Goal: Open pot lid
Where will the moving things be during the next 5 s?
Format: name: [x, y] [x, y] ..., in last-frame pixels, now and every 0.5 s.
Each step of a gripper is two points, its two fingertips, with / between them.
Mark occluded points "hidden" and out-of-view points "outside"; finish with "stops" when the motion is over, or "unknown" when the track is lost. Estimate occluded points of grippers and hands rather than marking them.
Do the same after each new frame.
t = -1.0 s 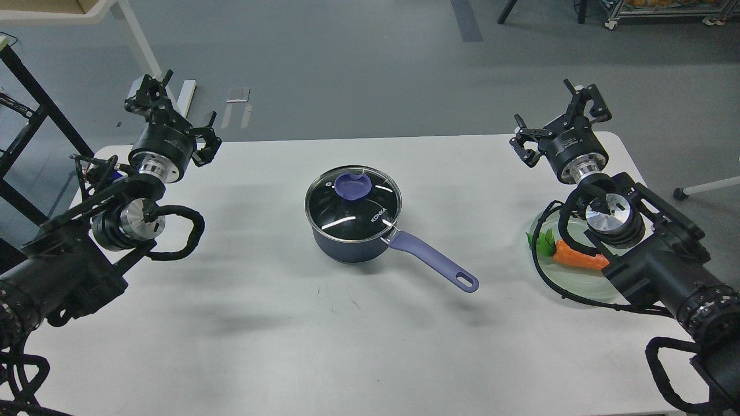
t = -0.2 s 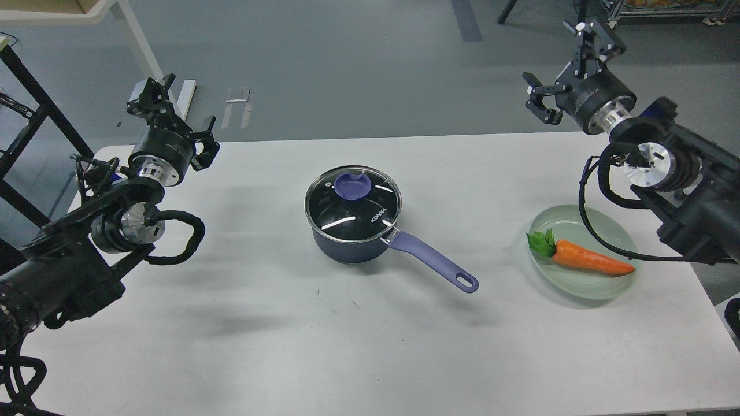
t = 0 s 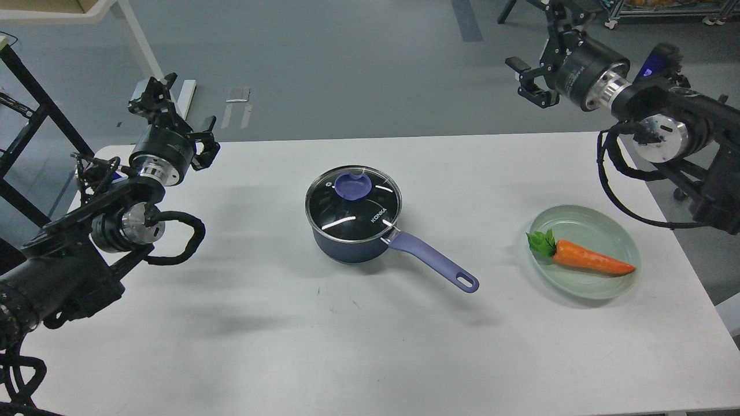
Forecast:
glass lid with purple knob: [354, 202] [354, 202] [354, 202] [354, 202] [354, 202] [349, 203] [343, 206] [339, 210] [338, 210] [338, 209] [332, 197]
blue saucepan with purple handle: [364, 223] [364, 223] [364, 223] [364, 223] [364, 223] [360, 223] [354, 226] [351, 228] stops
robot's left gripper: [170, 76]/[207, 115] [173, 65]/[210, 106] [165, 63]/[202, 103] [162, 60]/[199, 101] [158, 58]/[196, 100] [249, 34]/[258, 78] [383, 126]/[353, 116] [380, 200]/[353, 169] [364, 200]/[338, 169] [360, 207]/[344, 188] [348, 187]/[339, 175]
robot's right gripper: [523, 0]/[506, 58] [424, 138]/[463, 139] [435, 264]/[460, 242] [427, 277]/[445, 259] [429, 273]/[438, 264] [427, 270]/[434, 263] [421, 274]/[428, 267] [418, 277]/[425, 270] stops

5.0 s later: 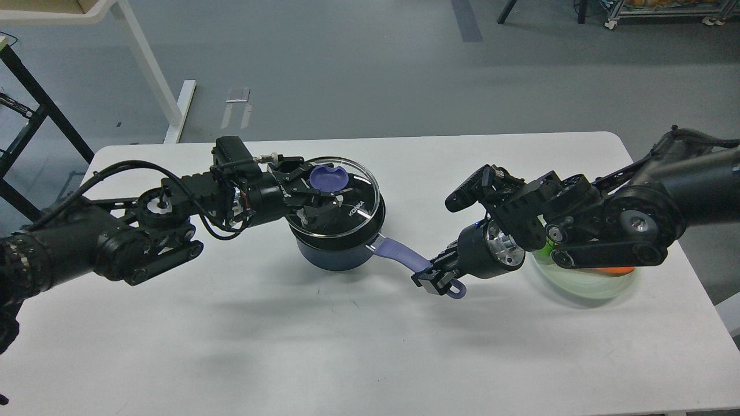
glass lid with purple knob: [332, 196] [181, 186] [172, 199] [164, 213] [157, 223] [164, 229] stops
robot's left gripper: [347, 185]/[337, 173] [199, 166]/[185, 159] [175, 192]/[161, 185] [164, 200]/[146, 194] [170, 209]/[149, 203] [177, 216]/[143, 203] [149, 157]/[106, 160] [137, 121]/[110, 146] [148, 105]/[134, 139] [172, 77]/[185, 119] [181, 71]/[212, 111]
robot's right gripper: [417, 279]/[424, 271] [423, 272]/[431, 265] [424, 276]/[432, 268] [418, 282]/[426, 275] [421, 282]/[429, 275] [424, 284]/[431, 277] [418, 292]/[439, 271] [419, 249]/[452, 228] [448, 131]/[469, 155] [532, 62]/[511, 110] [588, 60]/[539, 93]

